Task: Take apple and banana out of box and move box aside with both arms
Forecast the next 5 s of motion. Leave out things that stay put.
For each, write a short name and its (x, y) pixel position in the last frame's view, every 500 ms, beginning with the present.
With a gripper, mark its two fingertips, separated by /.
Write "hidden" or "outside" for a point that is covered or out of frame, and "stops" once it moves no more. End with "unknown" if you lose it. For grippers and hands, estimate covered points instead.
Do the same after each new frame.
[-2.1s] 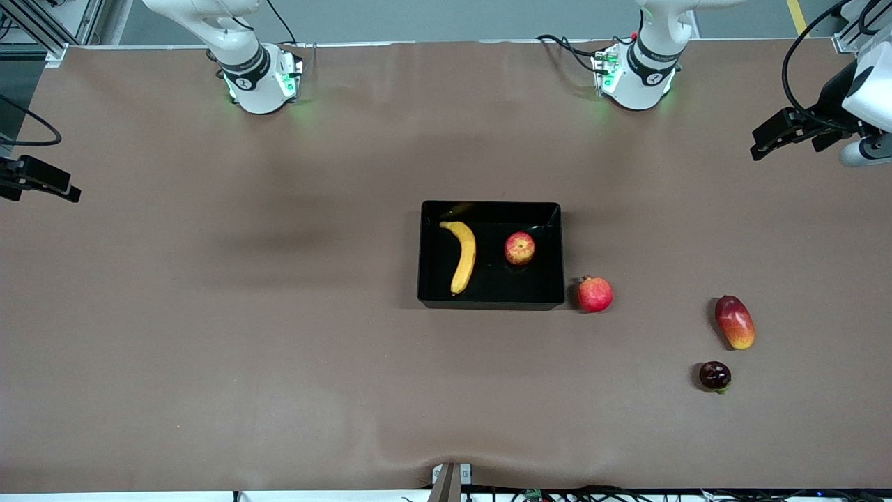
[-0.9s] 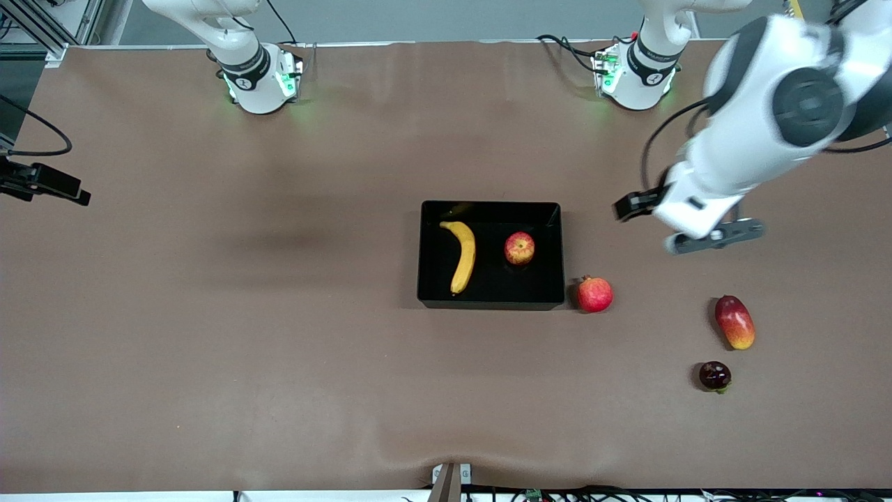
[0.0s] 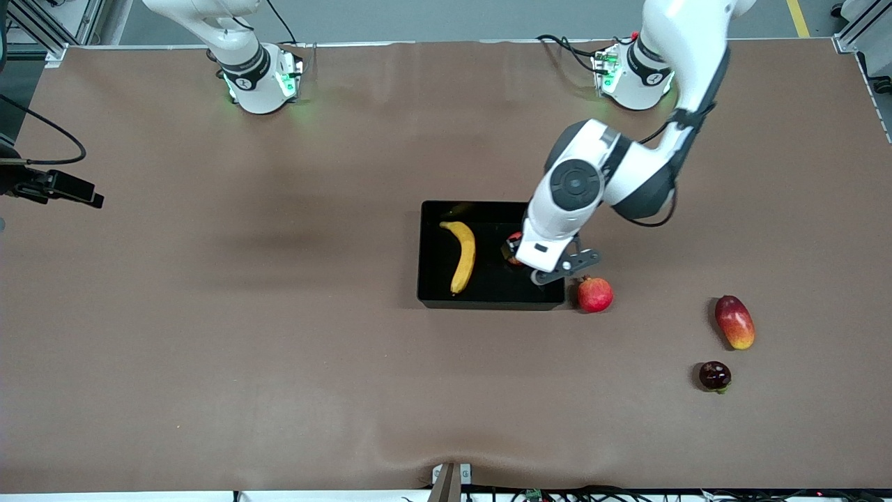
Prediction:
red-yellow apple: (520, 248) hidden hidden hidden hidden hidden hidden (668, 315) (652, 326) stops
robot's left gripper: (515, 254)/(553, 240) (506, 266)/(541, 253) (500, 265)/(534, 254) (505, 265)/(529, 256) (513, 259)/(539, 250) (604, 275)/(636, 268) (664, 310)/(691, 302) (661, 338)/(686, 329) (639, 346)/(662, 337) (641, 355)/(677, 342) (565, 315)/(606, 308)
robot's right gripper: (50, 199)/(100, 203) (54, 199)/(104, 203) (65, 200)/(115, 202) (76, 200)/(124, 202) (82, 199)/(129, 202) (91, 198)/(137, 201) (109, 203)/(152, 205) (113, 202)/(155, 204) (119, 199)/(161, 202) (132, 195)/(174, 201) (135, 195)/(177, 201)

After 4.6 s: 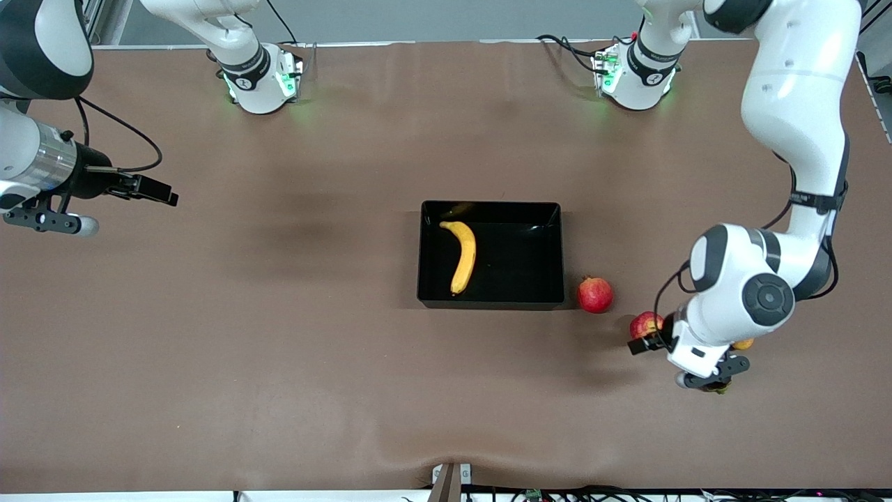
yellow banana: (463, 255) (463, 255) (463, 255) (463, 255) (463, 255) (461, 259) (460, 263) (529, 269) (607, 275) (683, 285) (683, 294)
robot's left gripper: (634, 348)/(671, 336) (532, 300)/(574, 296) (471, 259)/(510, 261) (450, 255)/(486, 257) (452, 261)/(479, 260) (458, 262)/(472, 261) (456, 268)/(471, 267) (506, 269)/(523, 266) (617, 281)/(635, 279) (685, 288)/(701, 287) (680, 300)/(695, 299)
robot's right gripper: (132, 195)/(174, 200) (140, 195)/(181, 202) (162, 193)/(203, 204) (188, 188)/(227, 206) (208, 184)/(243, 207) (224, 182)/(259, 208) (238, 190)/(276, 213) (260, 218)/(301, 231) (324, 232)/(366, 234) (380, 249)/(421, 246) (402, 256)/(440, 252)

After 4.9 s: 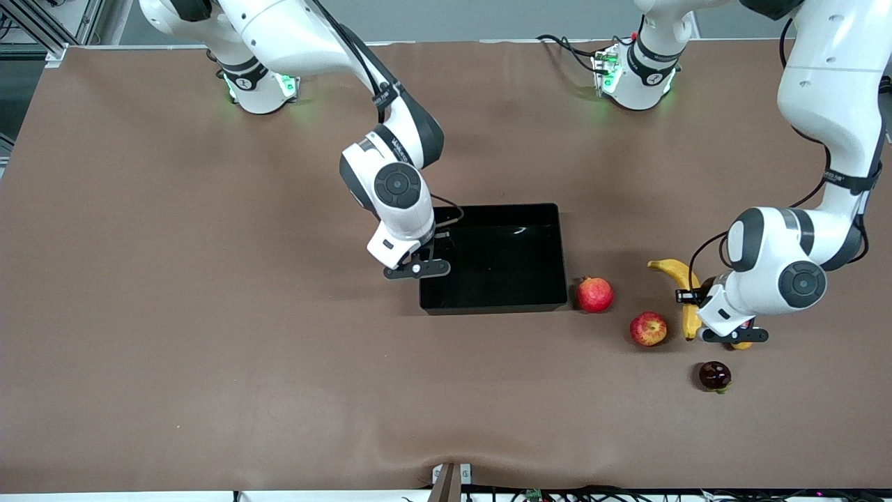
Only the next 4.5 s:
black box: (492, 258) (492, 261) (492, 264) (456, 267) (342, 260) (250, 269) (196, 291) (182, 300) stops
robot's left gripper: (681, 299)/(696, 299) (678, 303)/(703, 303) (711, 304)/(756, 302) (754, 267)/(811, 264) (757, 206)/(817, 204) (714, 175)/(772, 173) (715, 168)/(773, 165) (741, 161)/(799, 155) (748, 160)/(806, 153) (754, 160)/(813, 153)
robot's right gripper: (402, 255)/(441, 251) (415, 257)/(448, 253) (425, 259)/(429, 259) (391, 265)/(393, 265) (263, 253)/(264, 253) (178, 266)/(180, 266) (124, 285)/(126, 285) (123, 291)/(124, 291) (106, 302)/(129, 302) (85, 305)/(131, 297)

